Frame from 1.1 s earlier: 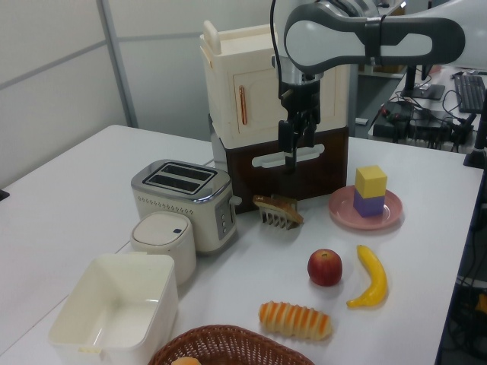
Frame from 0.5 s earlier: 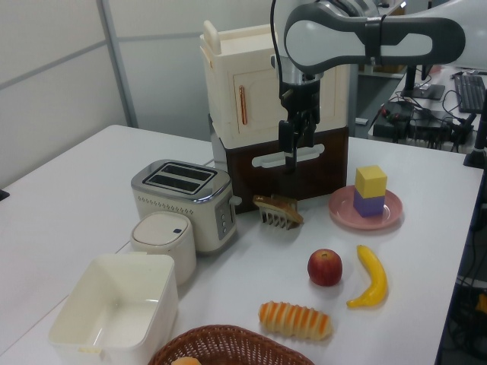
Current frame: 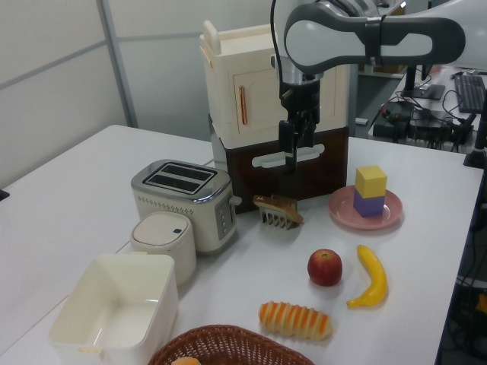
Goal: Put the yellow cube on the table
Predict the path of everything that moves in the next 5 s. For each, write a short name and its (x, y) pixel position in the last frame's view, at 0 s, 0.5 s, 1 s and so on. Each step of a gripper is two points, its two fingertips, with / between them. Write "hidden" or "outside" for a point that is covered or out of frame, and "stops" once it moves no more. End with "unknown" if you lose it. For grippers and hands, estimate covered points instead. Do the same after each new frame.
yellow cube: (371, 182) (371, 182) (371, 182) (371, 182) (371, 182) (371, 182) (371, 182) (369, 182) (364, 182) (352, 175) (332, 183)
gripper: (308, 147)/(292, 165) (322, 157)/(302, 175) (339, 165)/(310, 179) (360, 140)/(325, 147) (383, 140)/(350, 145) (384, 154)/(352, 160) (384, 163)/(352, 169) (381, 176)/(350, 182) (372, 178)/(353, 182) (369, 162)/(349, 166) (336, 180)/(317, 186)

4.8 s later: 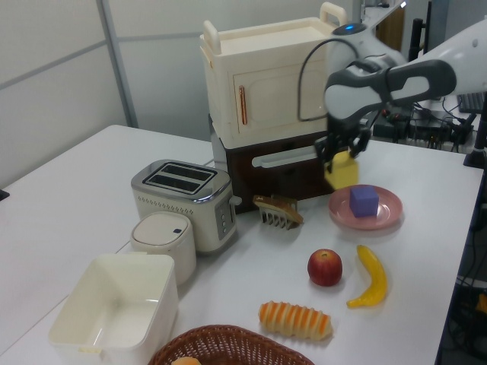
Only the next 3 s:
yellow cube: (341, 170) (321, 200) (303, 221) (294, 226) (296, 253) stops
gripper: (351, 166)/(331, 171) (327, 196)/(309, 204) (304, 215)/(288, 226) (299, 218)/(283, 229) (299, 217)/(273, 238) (295, 210)/(269, 230) (315, 154)/(288, 175)

